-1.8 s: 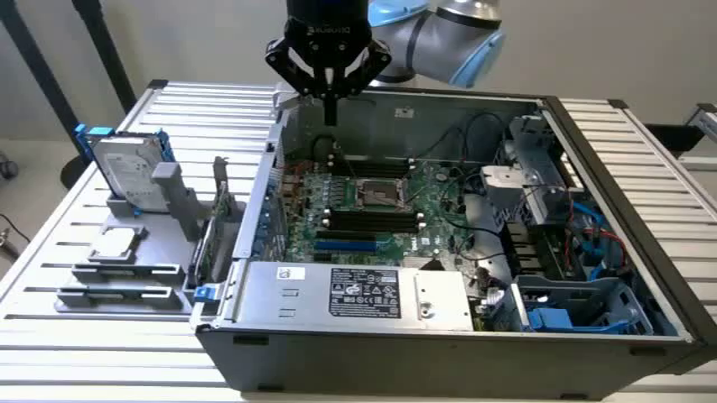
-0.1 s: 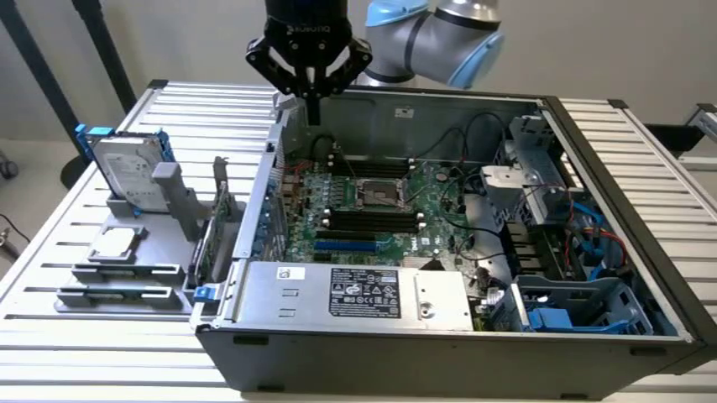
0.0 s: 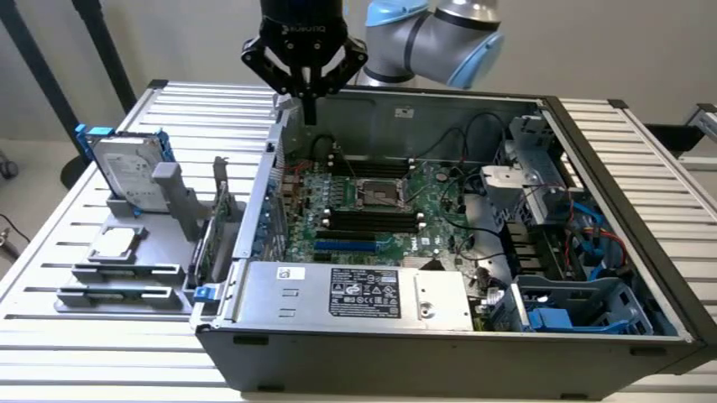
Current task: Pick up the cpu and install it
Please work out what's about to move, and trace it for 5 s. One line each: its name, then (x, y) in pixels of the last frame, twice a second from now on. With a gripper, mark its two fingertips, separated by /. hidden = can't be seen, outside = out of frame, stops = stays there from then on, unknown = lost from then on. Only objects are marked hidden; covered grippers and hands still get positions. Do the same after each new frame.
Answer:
gripper: (312, 121)/(311, 121) (293, 121)/(293, 121) (274, 122)/(274, 122) (256, 123)/(255, 123) (238, 126)/(237, 126) (220, 129)/(219, 129) (202, 131)/(201, 131) (184, 134)/(184, 134) (167, 136)/(166, 136) (149, 139)/(148, 139) (132, 142)/(131, 142)

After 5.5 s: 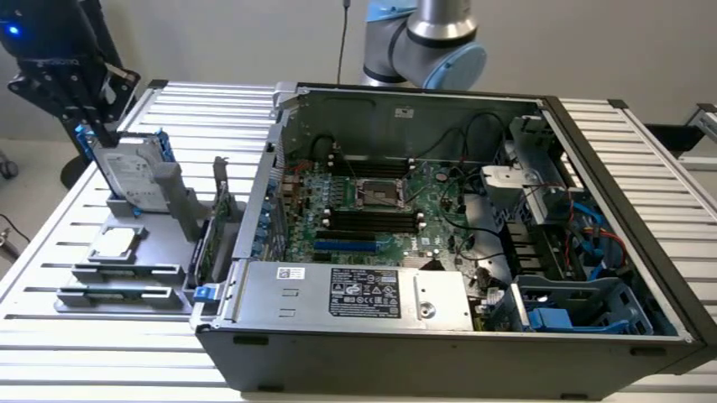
gripper: (114, 144)/(114, 144) (97, 147)/(97, 147) (90, 151)/(90, 151) (88, 152)/(87, 152) (87, 152)/(87, 152) (87, 152)/(87, 152) (89, 152)/(86, 152) (98, 152)/(75, 152) (100, 155)/(63, 154) (100, 165)/(60, 165) (98, 178)/(58, 177)

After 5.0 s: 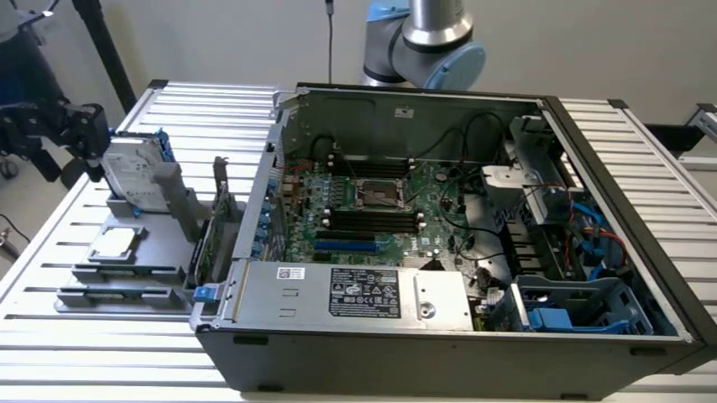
gripper: (98, 178)/(58, 177) (102, 186)/(62, 186) (107, 191)/(67, 191) (110, 196)/(71, 196) (113, 201)/(74, 200) (116, 205)/(78, 205) (119, 210)/(81, 209) (122, 214)/(85, 214) (124, 218)/(88, 218) (127, 222)/(91, 222) (129, 226)/(94, 226)

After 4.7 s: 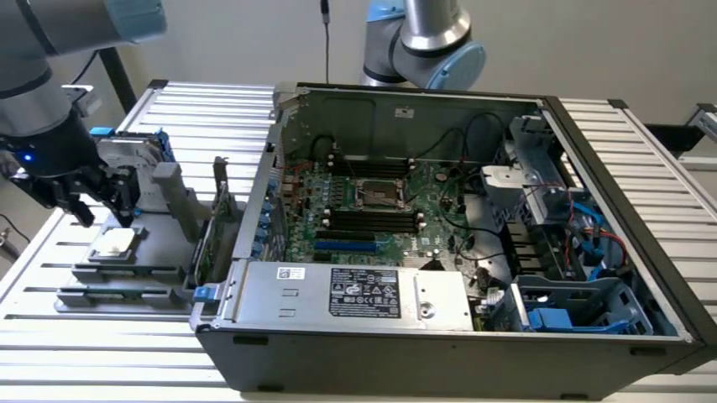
gripper: (128, 224)/(92, 224) (130, 228)/(95, 228) (131, 232)/(96, 232) (132, 236)/(98, 236) (134, 239)/(100, 239) (134, 240)/(100, 240) stops

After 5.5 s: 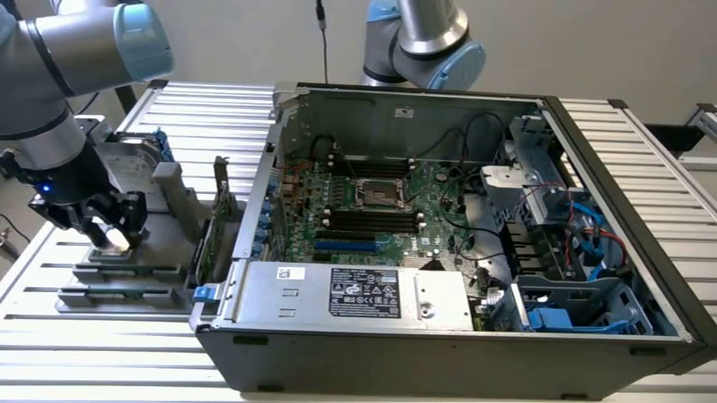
silver square CPU: (117, 241) (116, 239) (115, 237) (112, 233) (107, 224) (101, 215) (95, 205) (94, 194) (99, 181) (103, 169) (109, 157)
gripper: (135, 243)/(105, 243) (136, 242)/(105, 242) (135, 241)/(105, 240) (133, 236)/(102, 236) (128, 229)/(97, 229) (122, 219)/(89, 219) (115, 208)/(81, 208) (111, 197)/(77, 196) (116, 185)/(80, 184) (124, 172)/(86, 171) (133, 158)/(95, 158)

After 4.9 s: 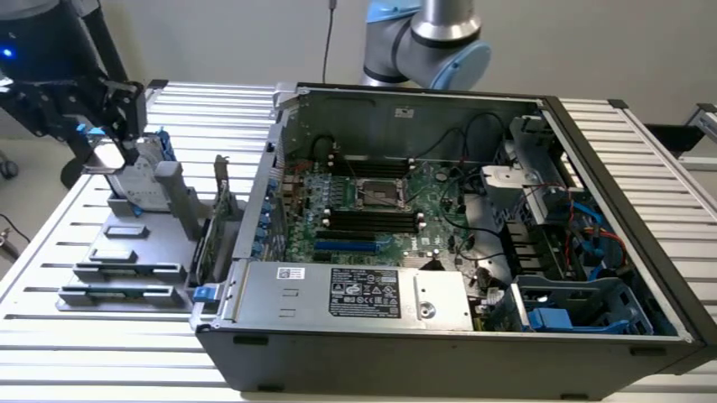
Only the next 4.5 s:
silver square CPU: (106, 159) (121, 150) (136, 142) (151, 133) (166, 124) (187, 124) (209, 124) (230, 123) (252, 123) (273, 122)
gripper: (131, 161)/(93, 160) (142, 147)/(102, 146) (156, 133)/(114, 132) (173, 127)/(131, 125) (193, 125)/(151, 123) (213, 125)/(172, 123) (234, 125)/(192, 124) (255, 126)/(213, 124) (275, 126)/(234, 124) (295, 126)/(255, 124)

